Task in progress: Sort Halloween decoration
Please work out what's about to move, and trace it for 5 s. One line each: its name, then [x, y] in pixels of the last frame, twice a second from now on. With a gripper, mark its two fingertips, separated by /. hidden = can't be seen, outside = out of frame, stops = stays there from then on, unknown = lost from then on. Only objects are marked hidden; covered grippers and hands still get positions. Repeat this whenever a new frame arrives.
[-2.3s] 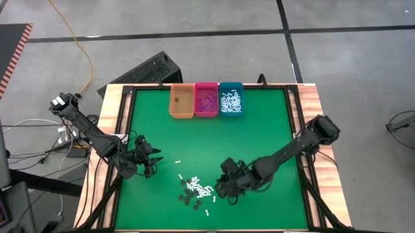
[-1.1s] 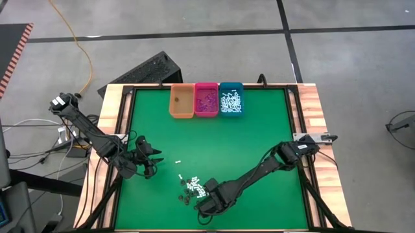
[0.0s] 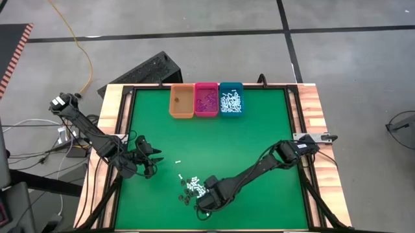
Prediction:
small white toy bone: hidden hidden hidden [220, 116] [209, 126] hidden hidden hidden hidden hidden hidden
robot's right gripper: [216, 198]/[218, 197] [218, 197]/[218, 197] [223, 162]/[223, 162] [231, 105]/[231, 104] [218, 109]/[220, 108] [212, 125]/[214, 122] [206, 126]/[211, 122] [208, 130]/[211, 128] [209, 132]/[209, 132] [220, 133]/[222, 129] [220, 131]/[223, 125]

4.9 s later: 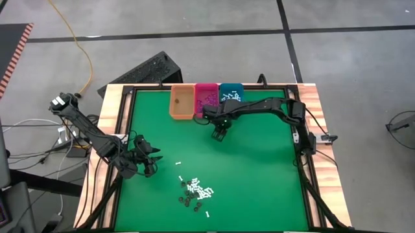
robot's right gripper: [222, 131]/[225, 125] [219, 133]/[222, 127] [222, 131]/[223, 131] [223, 131]/[223, 131] [227, 111]/[227, 111] [225, 105]/[229, 101] [207, 159]/[209, 153] [210, 188]/[214, 182] [211, 192]/[214, 186] [213, 190]/[215, 188] [210, 184]/[210, 184]

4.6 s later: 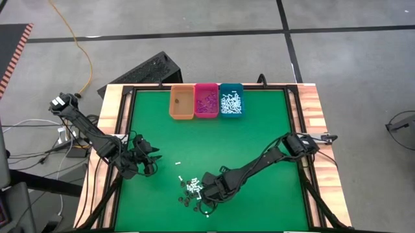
small white toy bone: hidden hidden hidden hidden hidden hidden [207, 189] [207, 189] [207, 189] hidden [233, 183]
robot's right gripper: [213, 190]/[214, 188] [212, 187]/[213, 186] [218, 193]/[221, 184] [218, 193]/[221, 185] [220, 189]/[221, 188] [219, 184]/[219, 184] [220, 146]/[220, 146] [232, 96]/[234, 95] [218, 115]/[222, 110] [203, 185]/[204, 178] [207, 191]/[207, 184]

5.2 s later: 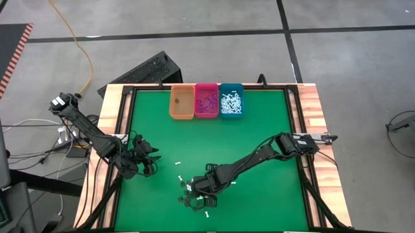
small white toy bone: [233, 183] hidden [231, 162] [230, 154] [228, 147] hidden hidden hidden hidden hidden hidden
robot's right gripper: [207, 187]/[207, 182] [208, 181]/[208, 181] [215, 138]/[215, 137] [230, 97]/[232, 95] [227, 111]/[230, 105] [228, 146]/[228, 140] [226, 143]/[226, 138] [226, 142]/[226, 142] [226, 109]/[226, 109] [230, 103]/[233, 98] [219, 147]/[220, 140]

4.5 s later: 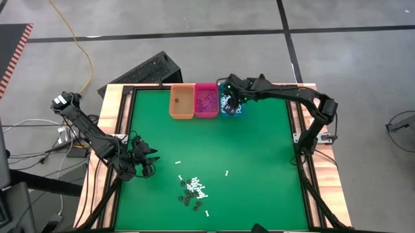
small white toy bone: [227, 173] hidden hidden hidden hidden hidden hidden hidden hidden [227, 108] [227, 108]
robot's right gripper: [230, 103]/[233, 98] [219, 147]/[220, 140] [223, 177]/[220, 170] [229, 177]/[226, 172] [224, 171]/[223, 170] [218, 148]/[218, 148] [227, 103]/[227, 102] [218, 110]/[221, 105] [200, 167]/[200, 160] [200, 187]/[200, 180] [199, 182]/[200, 176]

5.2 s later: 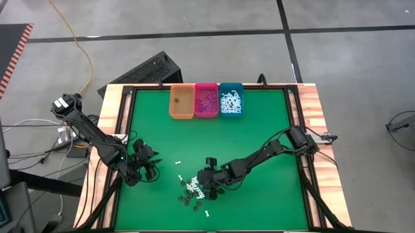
small white toy bone: [196, 182] [199, 172] [202, 162] [207, 152] [213, 144] hidden hidden hidden hidden [223, 125] [223, 124]
small white toy bone: hidden hidden [205, 158] [210, 150] [217, 142] hidden hidden hidden hidden [238, 118] [240, 118]
robot's right gripper: [199, 182]/[200, 177] [200, 181]/[200, 181] [207, 163]/[208, 163] [225, 107]/[225, 107] [225, 107]/[230, 103] [220, 135]/[223, 129] [223, 136]/[225, 132] [224, 135]/[225, 135] [226, 119]/[226, 119] [233, 105]/[233, 105] [243, 121]/[244, 120]

